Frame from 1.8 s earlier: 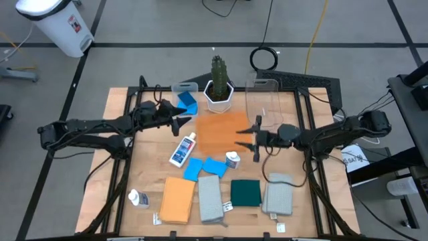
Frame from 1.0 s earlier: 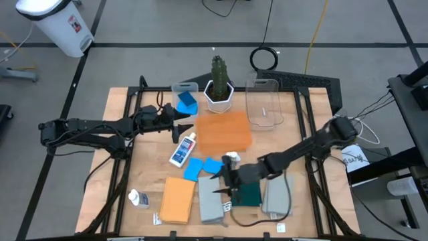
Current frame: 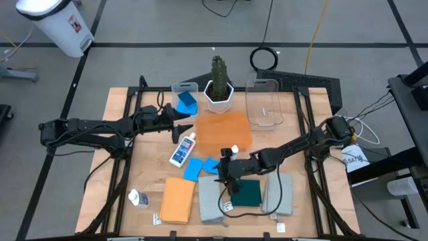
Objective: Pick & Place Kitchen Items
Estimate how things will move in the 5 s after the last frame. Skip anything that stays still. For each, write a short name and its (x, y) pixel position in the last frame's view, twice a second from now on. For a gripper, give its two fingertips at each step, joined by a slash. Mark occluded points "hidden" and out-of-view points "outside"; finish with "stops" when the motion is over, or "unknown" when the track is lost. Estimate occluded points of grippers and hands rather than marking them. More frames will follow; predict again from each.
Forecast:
blue sponge: (214, 167) (214, 167) (213, 167) (213, 167) (212, 167) (212, 167) (212, 167) (216, 165) (219, 171) (220, 176) (220, 177)
white bottle with pale label: (233, 155) (228, 155) (212, 160) (208, 160) (208, 159) (208, 159) (209, 158) (214, 153) stops
robot's right gripper: (215, 179)/(214, 170) (220, 181)/(218, 171) (220, 181)/(218, 172) (222, 179)/(219, 171) (226, 174)/(223, 166) (222, 175)/(219, 168) (221, 170)/(221, 169) (221, 168)/(221, 168) (219, 173)/(219, 173) (219, 172)/(219, 172) (220, 186)/(217, 173)

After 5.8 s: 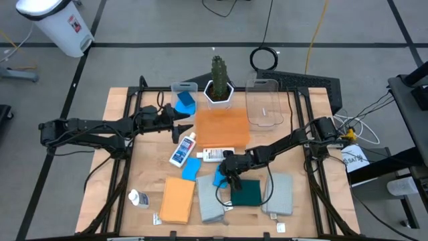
blue sponge: (221, 177) (221, 177) (222, 177) (221, 173) (220, 168) (219, 167) (219, 166) (217, 162) (215, 159) stops
robot's left gripper: (190, 116)/(193, 125) (190, 116)/(193, 125) (190, 116)/(193, 125) (190, 116)/(193, 125) (190, 116)/(193, 125) (190, 116)/(193, 125) (196, 136)/(198, 144) (202, 151)/(203, 160) (206, 156)/(206, 166) (213, 157)/(214, 168) (215, 158)/(215, 159)
robot's right gripper: (227, 176)/(225, 169) (226, 174)/(226, 173) (221, 176)/(221, 176) (220, 172)/(220, 172) (223, 179)/(218, 166) (223, 179)/(218, 168) (223, 176)/(218, 166) (220, 173)/(216, 163) (216, 169)/(213, 159) stops

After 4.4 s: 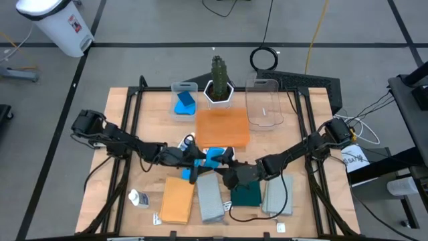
blue sponge: (214, 158) (214, 157) (214, 153) (213, 153) (214, 153) (214, 153) (214, 153) (204, 131) (193, 109) (186, 96) (185, 99)
robot's left gripper: (212, 158)/(213, 169) (214, 157)/(215, 162) (215, 153)/(215, 154) (215, 153)/(215, 154) (215, 153)/(215, 153) (215, 153)/(215, 153) (215, 152)/(215, 153) (205, 131)/(205, 132) (194, 105)/(194, 106) (186, 96)/(186, 96) (187, 101)/(187, 101)
robot's right gripper: (214, 169)/(212, 159) (214, 169)/(212, 159) (216, 180)/(215, 167) (233, 193)/(228, 182) (254, 193)/(247, 187) (254, 194)/(253, 193) (253, 194)/(253, 194) (251, 192)/(251, 192) (250, 192)/(250, 192) (249, 190)/(249, 190) (247, 188)/(247, 188)

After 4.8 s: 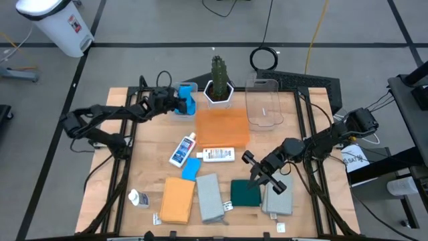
blue sponge: (191, 169) (191, 169) (191, 169) (191, 169) (191, 169) (191, 169) (191, 169) (191, 169) (186, 165) (178, 156) (179, 155)
white bottle with blue label: (183, 151) (183, 151) (183, 151) (183, 151) (183, 151) (183, 151) (183, 151) (183, 151) (177, 142) (166, 132) (165, 132)
robot's left gripper: (186, 99)/(186, 99) (185, 100)/(188, 101) (182, 96)/(188, 98) (179, 93)/(185, 96) (193, 124)/(192, 131) (195, 160)/(190, 169) (189, 181)/(182, 190) (193, 170)/(191, 180) (183, 158)/(183, 167) (179, 146)/(185, 152) (172, 144)/(178, 150)

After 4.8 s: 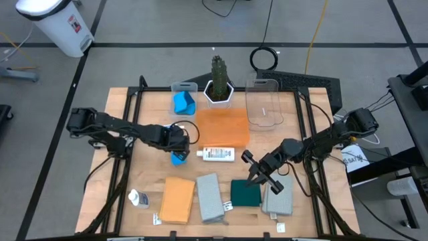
blue sponge: (179, 155) (180, 155) (181, 156) (182, 156) (182, 154) (180, 151) (177, 147) (178, 135) (180, 121) (185, 103) (186, 100)
robot's left gripper: (172, 143)/(179, 148) (172, 146)/(180, 153) (175, 150)/(183, 158) (177, 145)/(184, 153) (181, 148)/(186, 154) (181, 148)/(181, 149) (181, 144)/(181, 144) (181, 135)/(181, 135) (181, 121)/(181, 121) (181, 100)/(181, 100) (186, 95)/(187, 95)

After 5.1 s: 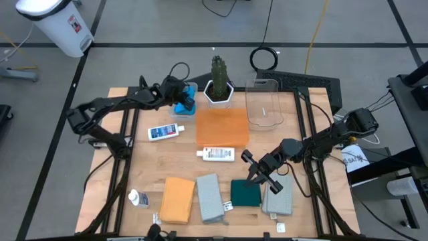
white bottle with blue label: (165, 132) (165, 132) (165, 132) (165, 132) (165, 132) (165, 132) (165, 133) (165, 138) (165, 140) stops
robot's left gripper: (188, 94)/(188, 94) (189, 98)/(189, 98) (187, 97)/(191, 99) (183, 91)/(191, 97) (171, 102)/(177, 110) (163, 121)/(168, 130) (162, 124)/(166, 133) (165, 134)/(167, 143) (168, 134)/(170, 144) (179, 135)/(180, 145) (180, 135)/(180, 146)

